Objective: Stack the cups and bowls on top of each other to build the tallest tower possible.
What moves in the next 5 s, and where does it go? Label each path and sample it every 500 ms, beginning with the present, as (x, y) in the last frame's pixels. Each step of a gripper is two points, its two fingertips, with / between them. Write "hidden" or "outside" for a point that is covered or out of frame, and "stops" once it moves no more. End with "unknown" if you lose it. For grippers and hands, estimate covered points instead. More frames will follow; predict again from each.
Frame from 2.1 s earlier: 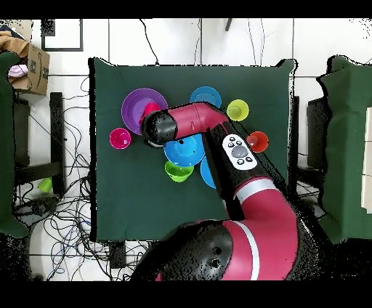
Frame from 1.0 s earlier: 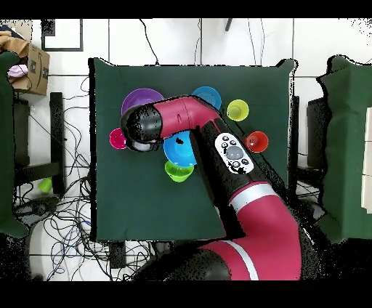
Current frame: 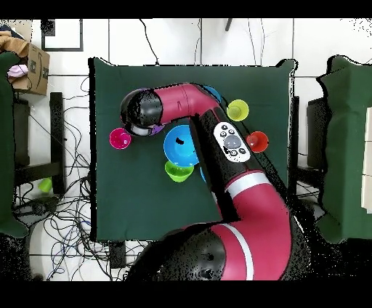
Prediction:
pink cup: hidden hidden (136, 113) (136, 117) (136, 119) (141, 122) (157, 132) (168, 133) (169, 149) (168, 163) (178, 160)
gripper: (142, 119)/(142, 119) (144, 114)/(144, 114) (144, 117)/(144, 117) (144, 120)/(144, 120) (145, 121)/(145, 121) (148, 127)/(148, 127) (168, 134)/(168, 134) (181, 134)/(181, 134) (179, 151)/(179, 151) (180, 164)/(180, 164) (188, 162)/(188, 162)

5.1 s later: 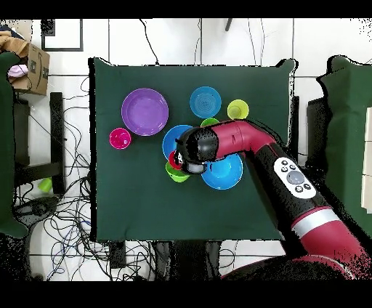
pink cup: (180, 159) (181, 155) (180, 150) (180, 147) (181, 146) (181, 146) stops
gripper: (189, 161)/(189, 161) (190, 156)/(190, 156) (189, 151)/(189, 151) (190, 147)/(190, 147) (191, 145)/(191, 145) (191, 146)/(191, 146) stops

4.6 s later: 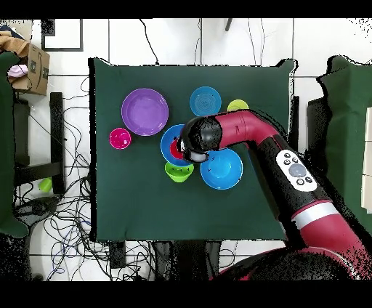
gripper: (191, 149)/(191, 149) (191, 149)/(191, 149) (189, 150)/(191, 150) (181, 153)/(192, 153) (180, 153)/(191, 154) (181, 148)/(193, 149) (178, 149)/(191, 150) (138, 142)/(150, 143) (118, 144)/(130, 144) (132, 138)/(144, 139) (129, 126)/(141, 129)

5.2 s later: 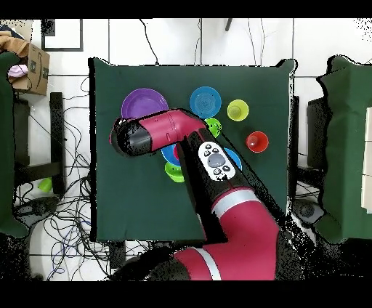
purple bowl: (145, 112) (145, 112) (145, 112) (145, 112) (145, 110) (148, 108) (152, 105) stops
gripper: (129, 122)/(140, 125) (133, 117)/(144, 120) (125, 121)/(137, 124) (119, 126)/(131, 128) (127, 126)/(138, 128) (132, 125)/(143, 127) (149, 120)/(160, 123) (163, 118)/(173, 122) (157, 110)/(168, 114) (156, 100)/(167, 104) (155, 90)/(167, 94)

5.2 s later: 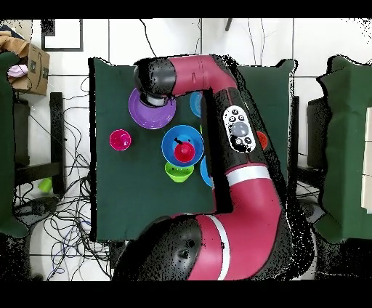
gripper: (155, 88)/(167, 91) (157, 82)/(169, 82) (154, 93)/(162, 86) (154, 104)/(162, 96) (159, 101)/(168, 94) (164, 104)/(173, 97) (166, 104)/(175, 97) (167, 102)/(176, 95) (172, 102)/(182, 97) (176, 106)/(187, 104) (177, 106)/(188, 105)

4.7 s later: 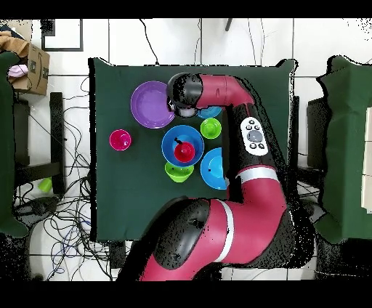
gripper: (177, 106)/(188, 105) (177, 106)/(188, 105) (176, 106)/(187, 105) (175, 107)/(186, 106) (174, 107)/(185, 106) (173, 106)/(184, 105) (171, 107)/(182, 106) (168, 110)/(178, 109) (165, 111)/(175, 110) stops

